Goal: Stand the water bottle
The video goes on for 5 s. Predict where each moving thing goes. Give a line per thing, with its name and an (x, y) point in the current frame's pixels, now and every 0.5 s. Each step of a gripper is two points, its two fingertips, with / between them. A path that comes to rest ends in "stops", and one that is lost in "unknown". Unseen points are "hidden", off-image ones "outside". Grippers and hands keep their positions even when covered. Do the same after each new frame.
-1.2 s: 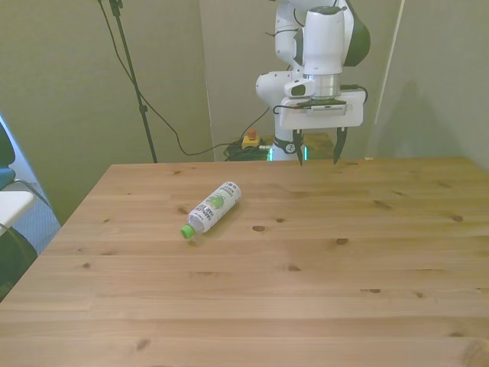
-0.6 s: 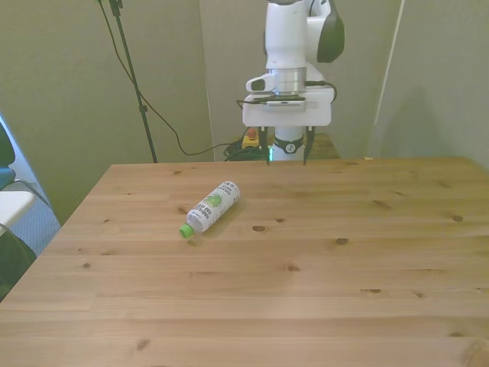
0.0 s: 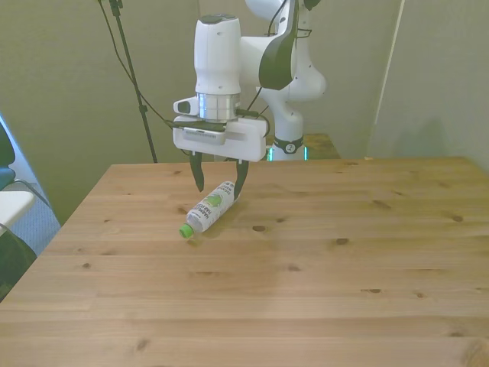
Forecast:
white bottle with green cap: (212, 207) (212, 207) (213, 207) (216, 207) (219, 207) (241, 193) (270, 171) (264, 201) (257, 232) (255, 240) (253, 245)
gripper: (200, 190)/(231, 198) (185, 212)/(213, 225) (185, 224)/(212, 239) (184, 226)/(209, 239) (190, 229)/(205, 237) (211, 223)/(220, 227) (240, 172)/(249, 174) (223, 177)/(231, 181) (228, 202)/(233, 209) (227, 207)/(232, 216) (229, 215)/(233, 224)

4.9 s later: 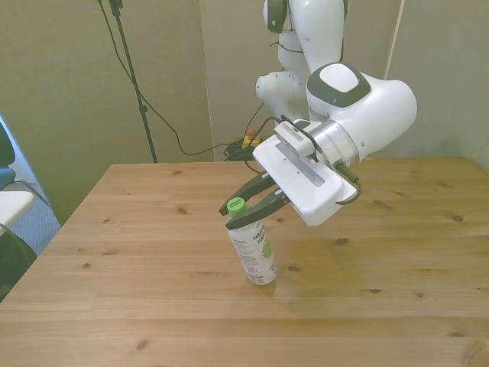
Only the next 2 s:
gripper: (228, 214)/(232, 223) (228, 214)/(232, 223) (220, 205)/(229, 227) (229, 184)/(252, 209) (273, 170)/(309, 183)

